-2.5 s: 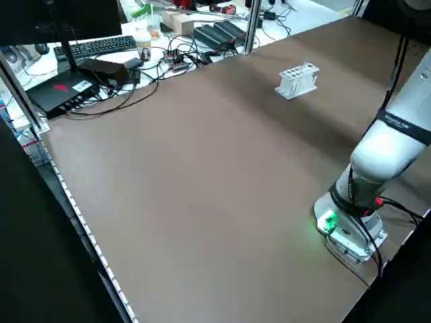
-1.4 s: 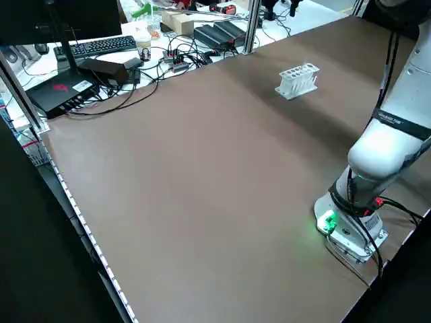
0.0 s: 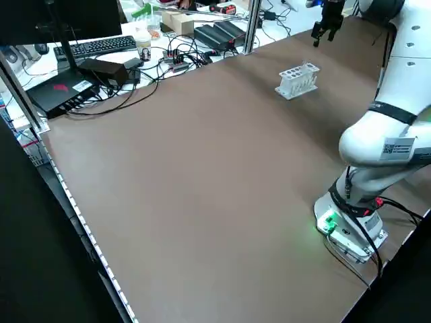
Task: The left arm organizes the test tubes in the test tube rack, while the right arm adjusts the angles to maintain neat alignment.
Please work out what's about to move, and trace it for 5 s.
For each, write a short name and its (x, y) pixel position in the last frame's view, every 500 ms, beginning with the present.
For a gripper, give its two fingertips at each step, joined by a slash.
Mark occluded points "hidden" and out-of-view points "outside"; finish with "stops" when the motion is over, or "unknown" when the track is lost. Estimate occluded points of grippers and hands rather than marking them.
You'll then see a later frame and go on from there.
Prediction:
left gripper: (316, 46)/(330, 40) (309, 56)/(321, 51) (302, 66)/(312, 62) (302, 71)/(311, 68) (301, 71)/(309, 68) (301, 71)/(307, 68) stops

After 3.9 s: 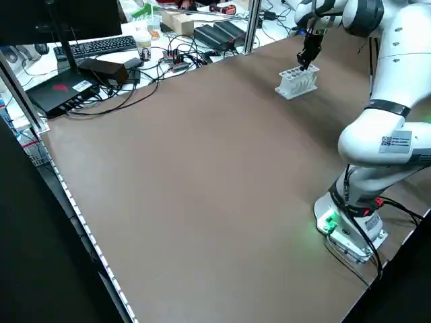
clear test tube: (302, 75) (302, 75) (302, 75) (302, 75) (302, 73) (302, 72) (302, 68) (303, 65) (304, 58) (304, 54) (301, 53)
left gripper: (302, 70)/(305, 69) (302, 70)/(305, 69) (302, 70)/(305, 69) (302, 70)/(305, 69) (302, 68)/(305, 67) (302, 67)/(306, 65) (303, 63)/(306, 62) (304, 59)/(307, 58) (305, 52)/(309, 50) (305, 47)/(308, 45) (302, 46)/(306, 45)

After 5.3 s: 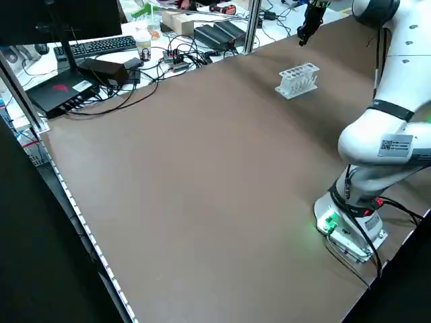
clear test tube: (299, 53) (300, 55) (301, 57) (300, 58) (300, 60) (299, 62) (298, 67) (298, 72) stops
left gripper: (300, 46)/(304, 44) (302, 48)/(305, 46) (302, 49)/(306, 48) (302, 51)/(305, 50) (301, 53)/(304, 52) (300, 55)/(303, 54) (292, 41)/(301, 39) (284, 25)/(300, 23) outside outside outside

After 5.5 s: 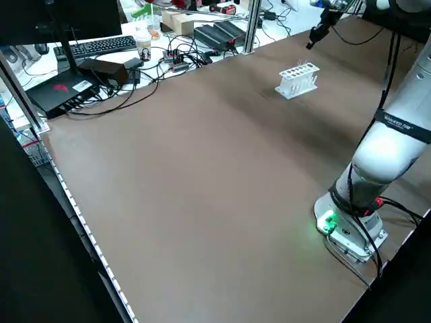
right gripper: (307, 47)/(309, 49) (299, 54)/(301, 56) (294, 58)/(296, 60) (294, 58)/(296, 60) (295, 59)/(297, 61) (297, 60)/(299, 62) (298, 60)/(300, 62) (297, 58)/(299, 59) outside outside outside

